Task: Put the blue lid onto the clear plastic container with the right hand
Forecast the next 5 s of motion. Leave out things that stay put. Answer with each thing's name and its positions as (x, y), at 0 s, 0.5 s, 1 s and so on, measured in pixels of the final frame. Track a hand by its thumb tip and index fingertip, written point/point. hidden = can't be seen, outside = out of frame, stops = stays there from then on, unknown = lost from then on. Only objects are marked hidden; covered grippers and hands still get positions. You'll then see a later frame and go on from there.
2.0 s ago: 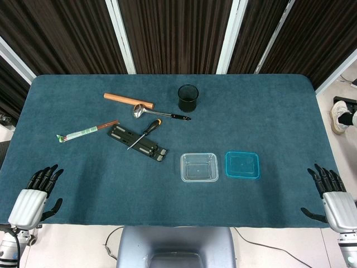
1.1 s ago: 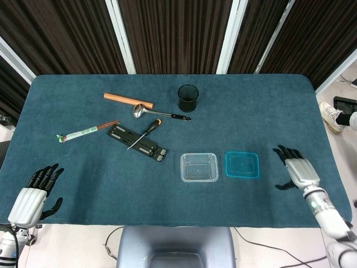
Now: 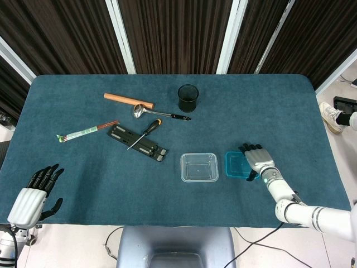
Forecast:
blue plastic lid: (242, 165) (242, 165) (243, 165) (243, 165) (242, 165) (240, 162) (240, 154) (226, 158) (212, 163) (204, 165) (201, 165)
right hand: (247, 180)/(239, 148) (244, 179)/(237, 149) (244, 179)/(237, 149) (243, 179)/(237, 150) (243, 179)/(237, 149) (242, 177)/(235, 146) (242, 170)/(235, 137) (228, 175)/(220, 141) (214, 179)/(206, 146) (207, 181)/(198, 149) (204, 180)/(196, 148)

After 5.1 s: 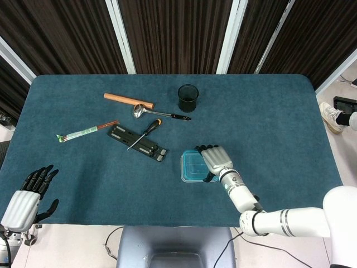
robot's right hand: (209, 171) (208, 172) (207, 173) (206, 174) (208, 174) (209, 175) (208, 175) (207, 172) (206, 167) (204, 164) (205, 162)

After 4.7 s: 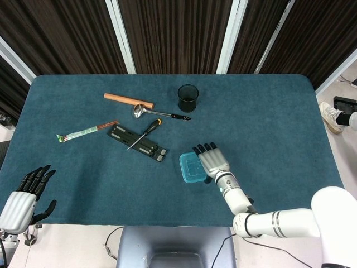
right hand: (205, 182)/(194, 148) (206, 181)/(194, 147) (199, 179)/(189, 152) (196, 177)/(186, 151) stops

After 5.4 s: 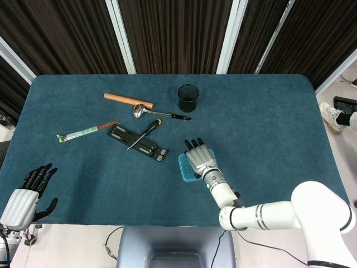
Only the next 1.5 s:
right hand: (196, 176)/(185, 153) (209, 170)/(198, 139) (252, 181)/(247, 143) (295, 202)/(302, 162)

